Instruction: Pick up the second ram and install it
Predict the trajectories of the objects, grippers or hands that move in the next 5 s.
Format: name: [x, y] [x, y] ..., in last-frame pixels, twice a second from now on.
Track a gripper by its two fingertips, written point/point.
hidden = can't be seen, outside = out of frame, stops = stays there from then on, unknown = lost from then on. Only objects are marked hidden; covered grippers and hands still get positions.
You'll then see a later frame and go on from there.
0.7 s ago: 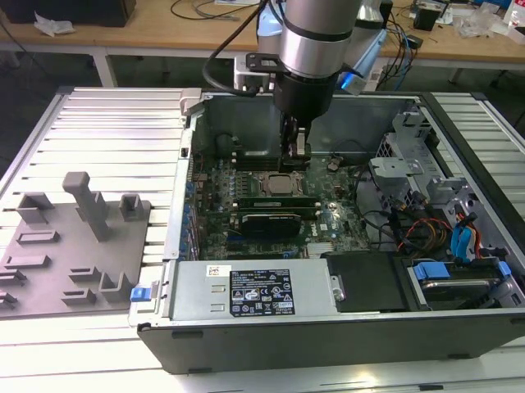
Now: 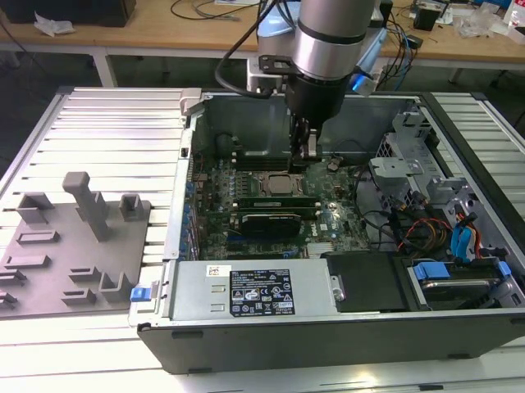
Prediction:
gripper: [293, 171]/[293, 171] [300, 172]/[300, 173] [312, 175]/[312, 175] [321, 176]/[321, 176] [325, 179]/[325, 179] [323, 183]/[323, 183] [311, 191]/[311, 191] [309, 196]/[309, 197] [309, 197]/[309, 197] [311, 190]/[311, 190] [304, 190]/[304, 190]

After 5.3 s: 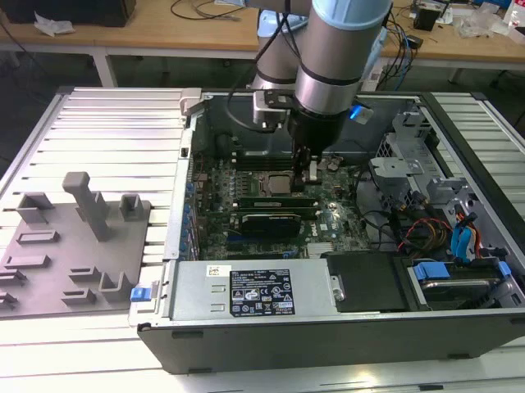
gripper: [295, 190]/[295, 190] [278, 190]/[278, 191] [266, 191]/[266, 191] [255, 191]/[255, 191] [249, 192]/[249, 192] [248, 197]/[248, 197] [247, 199]/[247, 199] [254, 196]/[254, 196] [262, 196]/[262, 196] [266, 196]/[266, 196] [269, 195]/[269, 196]

